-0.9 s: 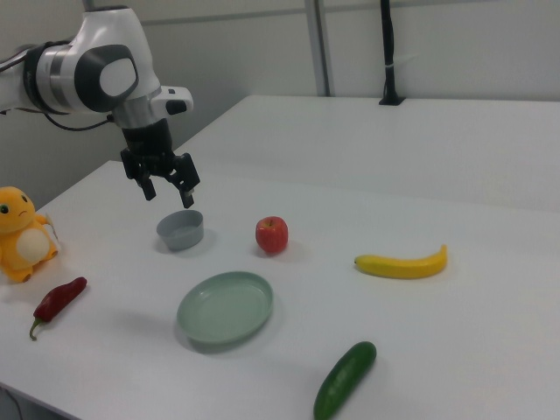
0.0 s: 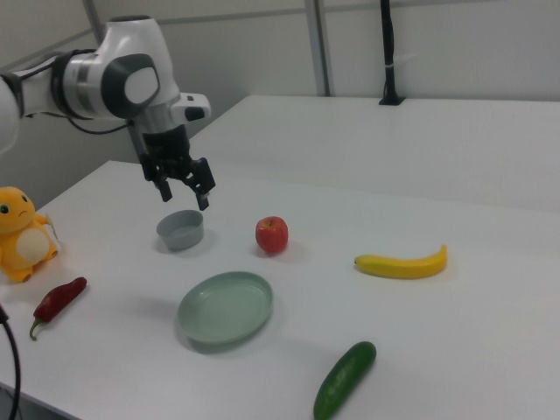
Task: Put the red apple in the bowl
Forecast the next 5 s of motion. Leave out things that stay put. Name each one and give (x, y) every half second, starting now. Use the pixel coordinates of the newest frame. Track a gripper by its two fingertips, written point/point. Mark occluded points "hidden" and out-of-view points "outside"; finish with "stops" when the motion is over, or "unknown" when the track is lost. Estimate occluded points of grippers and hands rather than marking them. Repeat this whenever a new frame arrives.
red apple: (272, 235) (272, 235) (272, 235) (272, 235) (274, 235) (276, 235) (246, 224) (215, 212) (193, 209) (183, 217) (179, 221)
gripper: (204, 208)/(170, 200) (253, 209)/(223, 199) (280, 220)/(255, 210) (284, 229)/(261, 219) (283, 233)/(260, 223) (284, 236)/(267, 229) (279, 219)/(262, 212) (229, 210)/(211, 204) (197, 204)/(179, 199) (187, 206)/(167, 201) (189, 205)/(164, 199)

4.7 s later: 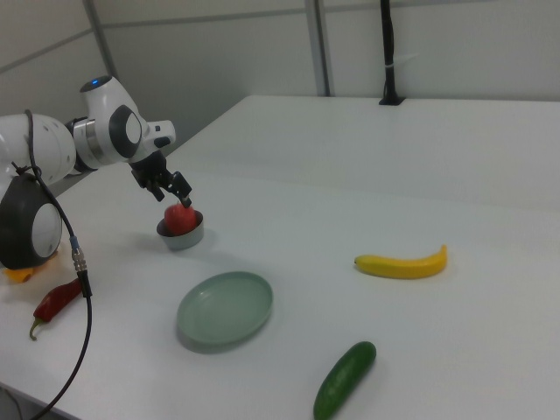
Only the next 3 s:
gripper: (188, 205)/(164, 199) (191, 203)/(166, 197) (196, 204)/(170, 204) (202, 210)/(173, 206) (214, 208)/(183, 197) (215, 209)/(183, 199) (217, 214)/(183, 206)

